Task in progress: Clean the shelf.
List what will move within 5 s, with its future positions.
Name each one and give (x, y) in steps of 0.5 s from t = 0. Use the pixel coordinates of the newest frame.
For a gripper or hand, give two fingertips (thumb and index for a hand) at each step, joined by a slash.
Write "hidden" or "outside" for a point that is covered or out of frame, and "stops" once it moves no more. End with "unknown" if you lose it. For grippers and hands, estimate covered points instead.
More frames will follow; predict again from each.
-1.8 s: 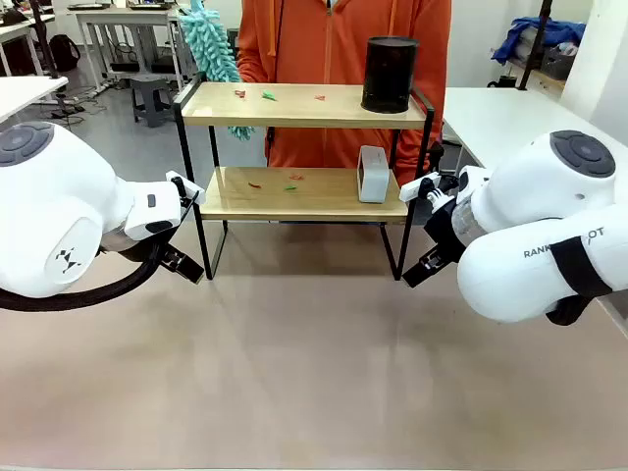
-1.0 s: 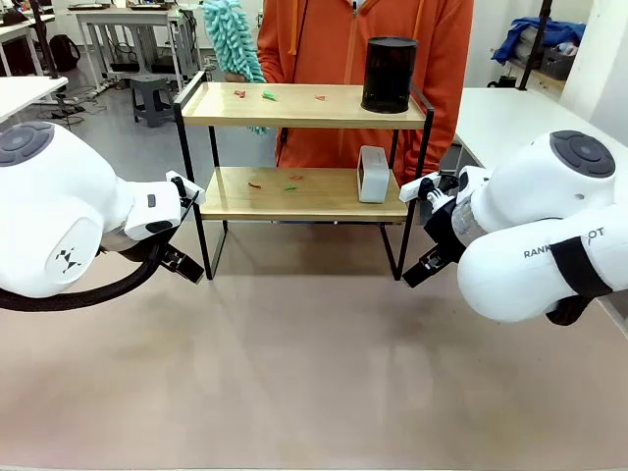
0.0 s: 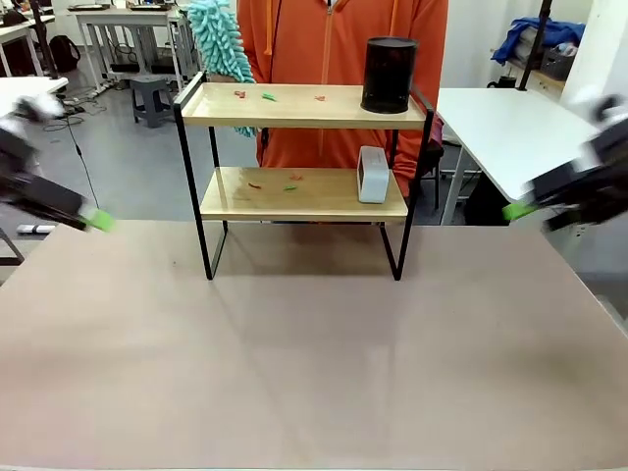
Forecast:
turquoise chenille duster: (219, 44) (184, 45) (153, 57) (139, 105) (138, 105) (136, 104) (135, 103) (135, 103) (134, 103) (135, 98) (128, 100)
hand on the left: (232, 75)/(214, 80) (208, 70)/(193, 80) (184, 68)/(174, 82) (167, 70)/(162, 88) (166, 70)/(161, 87) (165, 69)/(159, 87) (164, 69)/(159, 86) (163, 70)/(158, 87) (163, 71)/(158, 87) (147, 55)/(147, 77) (203, 194)/(192, 206)
robot's left gripper: (103, 227)/(85, 228) outside outside outside outside (35, 85)/(57, 142) (81, 86)/(97, 142) (98, 113)/(102, 128) (100, 116)/(101, 118) (100, 113)/(102, 120) (82, 118)/(85, 125)
robot's right gripper: (557, 227)/(522, 209) outside outside outside stops

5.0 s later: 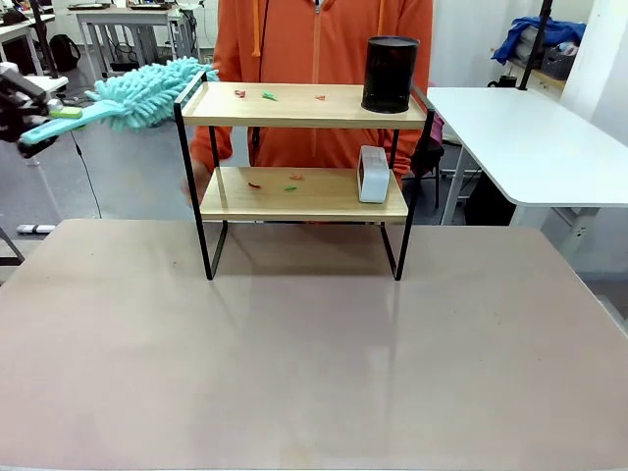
turquoise chenille duster: (128, 100) (57, 183) (52, 196) (47, 210) (47, 210) (47, 210) (26, 130) (18, 58) (48, 41) (82, 46) (137, 55)
black mesh pen holder: (389, 75) (389, 75) (389, 75) (389, 75) (389, 75) (391, 6) (362, 7) (339, 9) (337, 12) (339, 10) (344, 4)
hand on the right: outside outside outside (414, 194)/(426, 214) (404, 47)/(438, 29) (394, 0)/(387, 0) (367, 0)/(356, 0) (345, 0)/(330, 0) (344, 0)/(328, 0) (346, 0)/(330, 0) (352, 0)/(338, 0)
robot's left gripper: (82, 118)/(85, 125) (6, 222)/(7, 227) outside outside outside outside outside outside outside (25, 65)/(22, 69) (94, 60)/(89, 64)

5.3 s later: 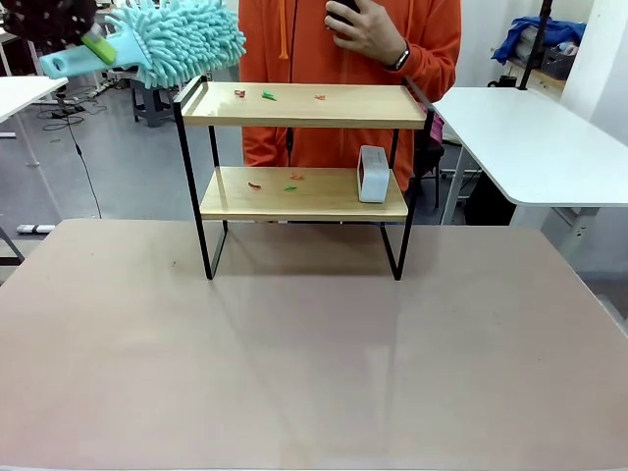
turquoise chenille duster: (147, 46) (175, 67) (190, 84) (205, 102) (221, 120) (176, 163) (73, 125) (10, 129) (27, 163) (16, 169) (15, 170)
black mesh pen holder: (345, 2) (348, 1) (349, 1) (350, 1) (351, 1) (350, 1) (350, 1) (359, 4) (373, 45) (380, 68) (381, 72)
bent red paper scrap: (239, 94) (239, 94) (251, 146) (263, 197) (275, 248) (264, 297) (262, 307) stops
green paper scrap: (269, 96) (269, 96) (296, 137) (324, 177) (351, 218) (346, 282) (344, 294) stops
small pink paper scrap: (320, 97) (320, 97) hidden hidden hidden (348, 280) stops
hand on the right: (353, 0)/(339, 0) (356, 0)/(342, 0) (357, 0)/(343, 0) (358, 0)/(344, 0) (359, 0)/(345, 0) (358, 0)/(345, 0) (358, 0)/(344, 0) (370, 0)/(356, 0) (382, 19)/(383, 23) (397, 38)/(418, 26) outside
robot's left gripper: (117, 63)/(111, 66) (149, 85)/(142, 87) (173, 99)/(166, 100) (182, 112)/(176, 112) (146, 136)/(144, 136) (27, 160)/(34, 161) outside outside outside outside outside

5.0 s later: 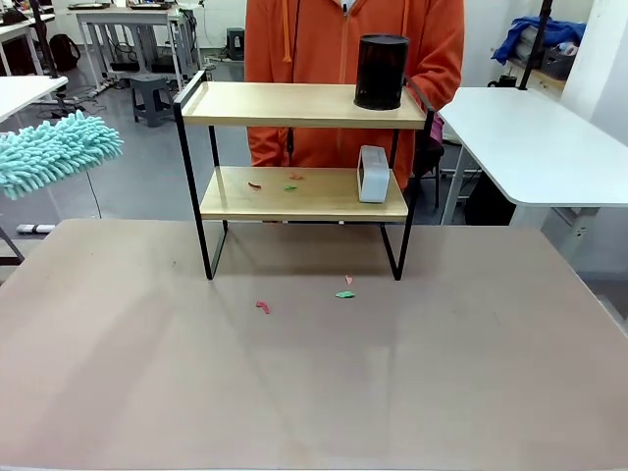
turquoise chenille duster: (15, 170) (15, 170) (15, 186) (0, 287) (20, 280) (15, 281) (57, 271) (110, 258) (152, 244) (153, 224) (171, 203)
white rectangular clock: (373, 174) (371, 173) (345, 40) (371, 8) (369, 15) (379, 7) (394, 5) (411, 2) (425, 0) stops
hand on the right: outside (357, 165)/(374, 165) (345, 63)/(343, 35) (357, 12)/(373, 0) (354, 14)/(370, 0) (364, 6)/(380, 0) (379, 5)/(395, 0) (395, 3)/(412, 0) (407, 2)/(426, 0) stops
robot's left gripper: outside outside outside outside outside outside outside (72, 297)/(69, 298) (87, 284)/(84, 285) (102, 262)/(97, 263) (133, 237)/(127, 238)

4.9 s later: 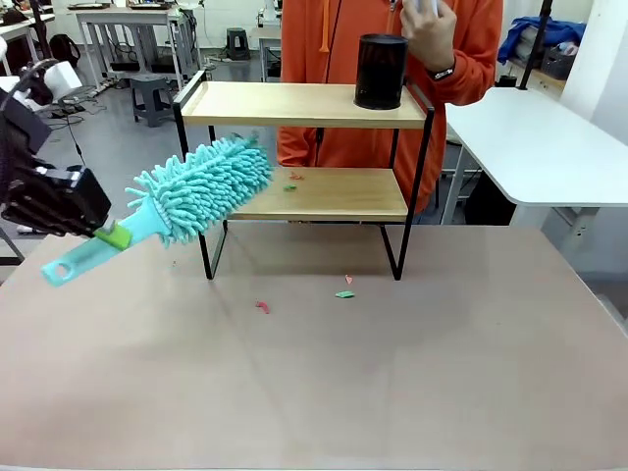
turquoise chenille duster: (167, 206) (188, 190) (213, 186) (224, 183) (251, 186) (270, 196) (270, 252) (240, 256) (157, 194) (0, 122) (0, 195)
white rectangular clock: (425, 0) (422, 0) (416, 1) (413, 2) (411, 2) (409, 3) (407, 3) (406, 4) (406, 4) (406, 4) (401, 10)
thin red paper scrap: hidden (254, 185) (254, 185) (254, 185) hidden hidden (362, 324) (369, 329) stops
small green paper scrap: (290, 187) (290, 187) (290, 187) (290, 187) (295, 189) (317, 195) (350, 289) hidden (350, 286) stops
salmon paper scrap: (296, 177) (296, 177) (296, 177) (296, 177) (296, 177) hidden (378, 270) (381, 313) stops
hand on the right: (407, 2)/(426, 0) (403, 2)/(422, 0) (397, 2)/(415, 0) (393, 2)/(412, 0) (391, 2)/(409, 0) (390, 2)/(407, 0) (389, 2)/(405, 0) (388, 2)/(405, 0) (388, 2)/(405, 0) (388, 2)/(405, 0) (385, 9)/(401, 4)
robot's left gripper: (128, 243)/(122, 244) (166, 225)/(159, 226) (195, 222)/(188, 223) (205, 217)/(199, 218) (238, 221)/(231, 221) (247, 228)/(241, 228) (217, 264)/(213, 263) (159, 264)/(158, 263) (40, 230)/(43, 230) outside outside

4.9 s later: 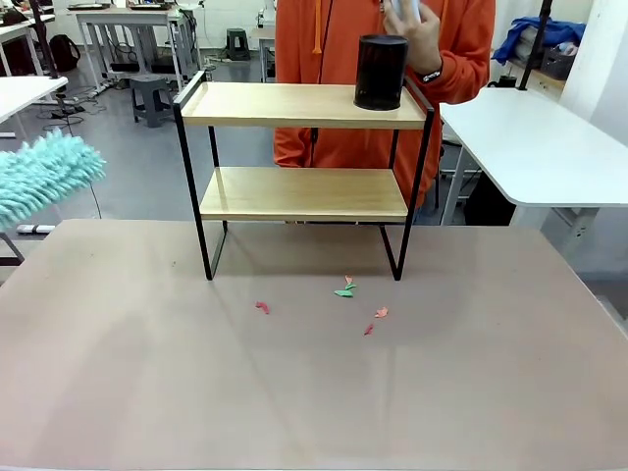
turquoise chenille duster: (0, 196) (0, 191) (0, 186) (0, 180) (0, 138) (2, 96) (15, 157) (88, 302) (128, 304) (144, 298) (155, 297)
white rectangular clock: (406, 6) (381, 27) (352, 67) (339, 142) (341, 167) stops
hand on the right: (388, 3)/(405, 0) (375, 34)/(385, 20) (352, 78)/(348, 57) (333, 132)/(345, 152) (331, 156)/(349, 178) outside (412, 211)/(418, 225) (403, 204)/(407, 218) (404, 204)/(408, 218) outside outside
robot's right gripper: outside outside outside outside outside outside outside (447, 243)/(468, 200) (376, 290)/(397, 244) (364, 330)/(384, 292) (357, 333)/(360, 328)

